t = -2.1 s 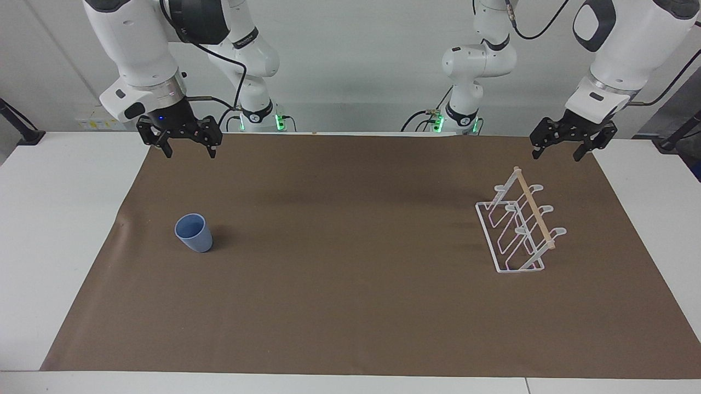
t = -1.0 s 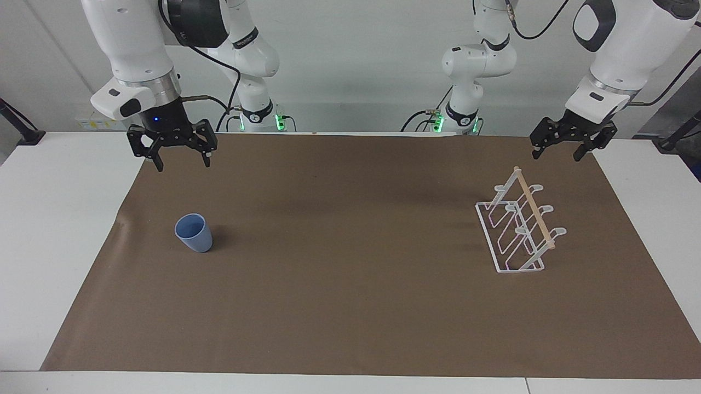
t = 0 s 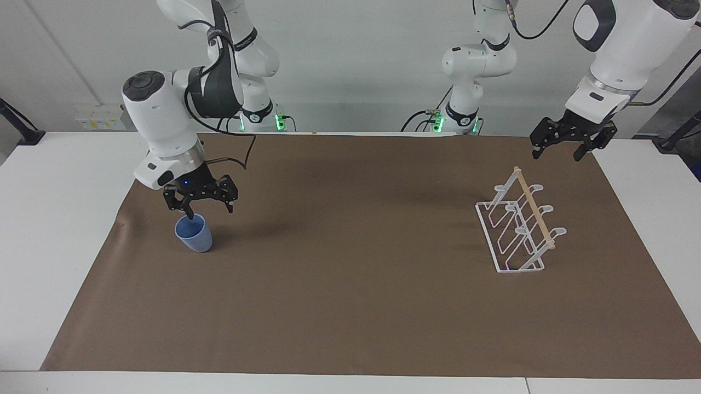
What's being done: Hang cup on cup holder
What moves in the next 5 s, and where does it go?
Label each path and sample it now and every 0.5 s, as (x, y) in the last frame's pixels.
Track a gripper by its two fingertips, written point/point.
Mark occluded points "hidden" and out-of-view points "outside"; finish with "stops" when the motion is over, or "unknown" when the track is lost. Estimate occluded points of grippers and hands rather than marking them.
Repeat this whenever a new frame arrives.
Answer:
blue cup: (194, 233) (194, 233) (194, 233) (194, 233) (195, 233) (200, 235) (199, 235) (197, 229) (220, 215) (278, 201) (357, 178)
robot's left gripper: (538, 156)/(576, 157) (538, 156)/(576, 157) (538, 156)/(576, 157) (538, 156)/(576, 157) (538, 156)/(576, 157) (538, 156)/(576, 157) (536, 156)/(574, 157) (531, 155)/(567, 156) (513, 156)/(534, 148) (499, 154)/(508, 140) (485, 160)/(477, 138)
robot's right gripper: (193, 217)/(230, 211) (199, 231)/(233, 225) (196, 230)/(229, 225) (203, 230)/(234, 225) (208, 231)/(229, 228) (215, 232)/(218, 231) (214, 232)/(217, 232) (208, 224)/(212, 224) (236, 206)/(240, 205) (293, 192)/(296, 191) (371, 166)/(374, 164)

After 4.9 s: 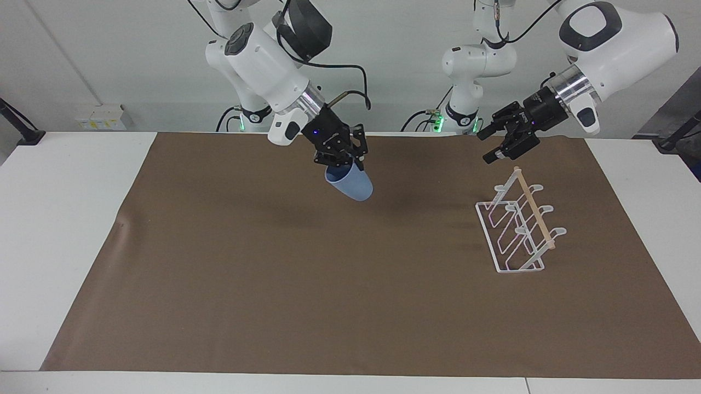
blue cup: (349, 182) (396, 157) (426, 135) (438, 127) (444, 127) (444, 127) (445, 128) (460, 139) (494, 162) (526, 199) (527, 214)
robot's left gripper: (487, 159)/(480, 138) (479, 164)/(467, 141) (468, 158)/(457, 134) (464, 142)/(455, 118) (467, 140)/(459, 116) (455, 138)/(449, 117) (455, 138)/(450, 119) (466, 146)/(462, 128) (507, 169)/(505, 153) (531, 205)/(538, 186) (529, 222)/(540, 202)
robot's right gripper: (362, 169)/(365, 168) (404, 144)/(406, 142) (435, 121)/(438, 119) (445, 115)/(447, 113) (446, 116)/(448, 114) (446, 116)/(448, 115) (445, 117)/(448, 115) (416, 142)/(438, 122) (337, 183)/(368, 162) (241, 201)/(271, 190) (203, 168)/(234, 165)

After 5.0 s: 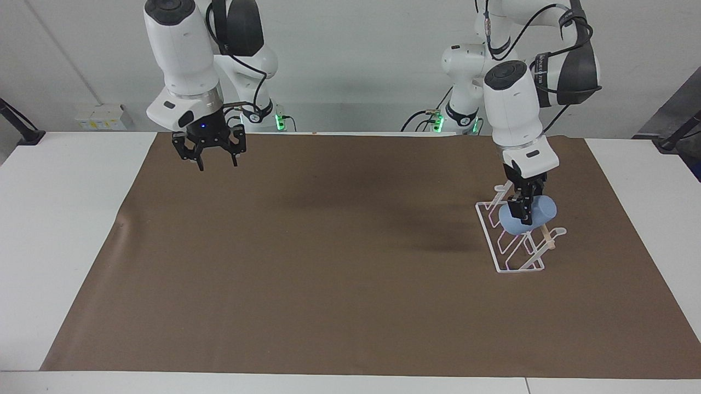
blue cup: (527, 214) (524, 214) (529, 214) (526, 218) (519, 228) (514, 237) stops
robot's left gripper: (529, 222)/(540, 202) (525, 222)/(537, 202) (531, 222)/(543, 201) (527, 225)/(540, 205) (520, 230)/(534, 210) (519, 233)/(537, 211) (521, 218)/(551, 204) (534, 180)/(570, 173) (534, 154)/(572, 151) (534, 146)/(573, 145) (535, 142)/(572, 142)
robot's right gripper: (203, 168)/(234, 165) (195, 153)/(227, 152) (203, 153)/(235, 152) (197, 152)/(237, 150) stops

